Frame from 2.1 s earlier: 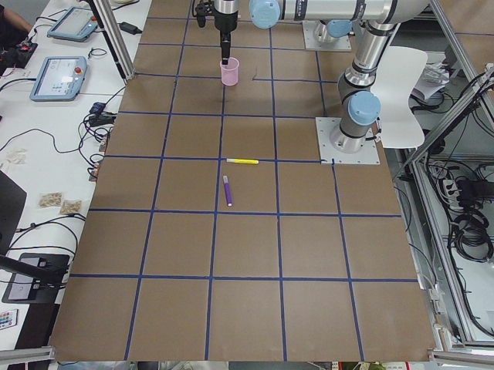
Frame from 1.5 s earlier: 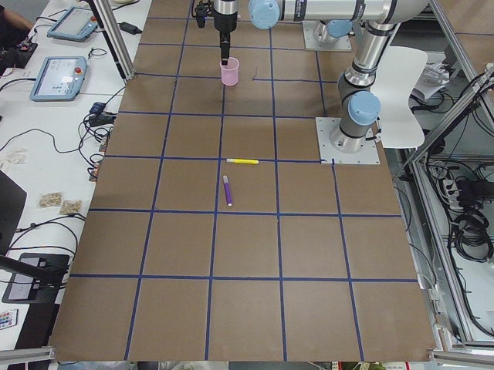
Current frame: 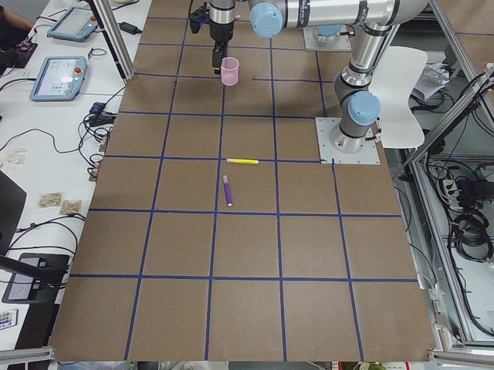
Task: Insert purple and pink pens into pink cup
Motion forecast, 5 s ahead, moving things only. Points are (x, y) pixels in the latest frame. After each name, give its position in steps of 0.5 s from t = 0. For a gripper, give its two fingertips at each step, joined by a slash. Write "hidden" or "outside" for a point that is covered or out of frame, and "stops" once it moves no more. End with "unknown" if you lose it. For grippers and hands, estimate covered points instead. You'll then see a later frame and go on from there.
pink pen: (232, 18) hidden hidden hidden (232, 18) (224, 13) (223, 27) (224, 44) (224, 51) (224, 56) (224, 61)
robot's left gripper: (219, 72)/(223, 57) (219, 90)/(231, 76) (231, 125)/(247, 108) (233, 157)/(252, 141) (226, 178)/(248, 169) (216, 195)/(239, 189) (214, 202)/(236, 198) (215, 204)/(236, 202) (222, 205)/(230, 204) (223, 204)/(227, 204) (224, 195)/(228, 194)
robot's right gripper: (221, 2)/outside (226, 18)/(220, 9) (227, 25)/(219, 17) (226, 26)/(222, 21) (224, 25)/(223, 23) (217, 17)/(216, 15) (210, 22)/(209, 20) (210, 40)/(209, 38) (217, 54)/(215, 52) (213, 58)/(211, 55) (214, 60)/(213, 58)

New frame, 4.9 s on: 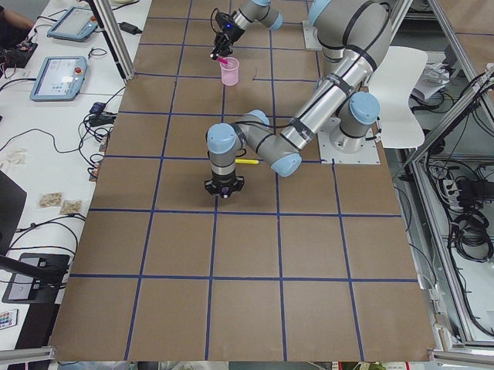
purple pen: (225, 187) (231, 147) (238, 106) (242, 73) (239, 62) (237, 62) (236, 62) (235, 63) (234, 65) stops
robot's left gripper: (224, 199)/(228, 198) (224, 156)/(229, 155) (241, 110)/(245, 109) (244, 87)/(248, 86) (241, 73)/(244, 72) (244, 70)/(247, 69) (240, 70)/(243, 69) (239, 70)/(242, 69) (238, 71)/(241, 70) (237, 72)/(241, 71) (232, 71)/(243, 68)
robot's right gripper: (213, 60)/(212, 57) (217, 62)/(215, 55) (204, 29)/(204, 20) outside outside outside stops

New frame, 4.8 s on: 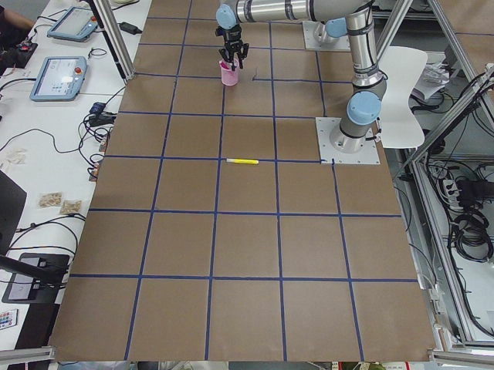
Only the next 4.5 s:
robot's left gripper: (236, 72)/(240, 71) (229, 65)/(244, 62) (225, 55)/(239, 50) (225, 54)/(234, 44) (233, 59)/(235, 46) stops

